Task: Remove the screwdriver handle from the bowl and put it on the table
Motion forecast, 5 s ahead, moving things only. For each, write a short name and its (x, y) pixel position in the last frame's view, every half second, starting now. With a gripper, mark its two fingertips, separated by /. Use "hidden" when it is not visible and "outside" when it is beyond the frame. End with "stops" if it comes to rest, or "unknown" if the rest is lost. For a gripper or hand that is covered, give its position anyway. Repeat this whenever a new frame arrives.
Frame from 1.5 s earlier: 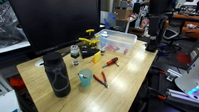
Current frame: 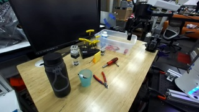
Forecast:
gripper: (141, 40)/(129, 40) (139, 37)/(126, 36) (132, 35)/(121, 31) (130, 37)/(122, 32) (131, 39)/(124, 34) (131, 39)/(123, 34) (132, 40)/(124, 35) (131, 41)/(123, 38) (132, 42)/(123, 38) (128, 41)/(120, 37) (128, 41)/(120, 37)

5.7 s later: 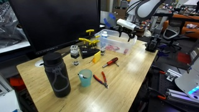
gripper: (128, 41)/(120, 37) (130, 42)/(121, 38) (127, 42)/(120, 39) (126, 42)/(119, 38) (126, 42)/(119, 39) (126, 48)/(119, 45) (126, 49)/(119, 46) (126, 49)/(119, 46) (126, 49)/(120, 46) (127, 49)/(121, 46) (129, 48)/(122, 46)

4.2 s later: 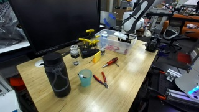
red screwdriver handle: (126, 51) (127, 51) (127, 52) (128, 52) (127, 51) (126, 50) (125, 50) (125, 48) (124, 42) (119, 36) (115, 32)
clear plastic bin: (116, 42) (117, 42) (117, 42) (118, 42) (118, 41) (120, 40) stops
small white-capped bottle: (104, 38) (105, 38) (105, 38) (106, 39) (107, 38) (109, 37) stops
gripper: (126, 49)/(120, 46) (128, 48)/(121, 46) (129, 50)/(122, 47) (130, 51)/(123, 49) (129, 51)/(125, 50) (128, 51)/(126, 50) (128, 51)/(126, 50) (127, 50)/(125, 49) (125, 45)/(123, 45) (120, 37)/(118, 35) (116, 32)/(114, 30)

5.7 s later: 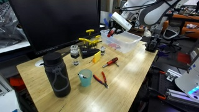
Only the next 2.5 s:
red screwdriver handle: (111, 33) (112, 44) (116, 58) (116, 64) (115, 70) (115, 74)
gripper: (111, 35)/(109, 33) (112, 47)/(109, 45) (117, 60)/(114, 58) (120, 70)/(116, 68) (118, 76)/(114, 74) (117, 71)/(109, 67)

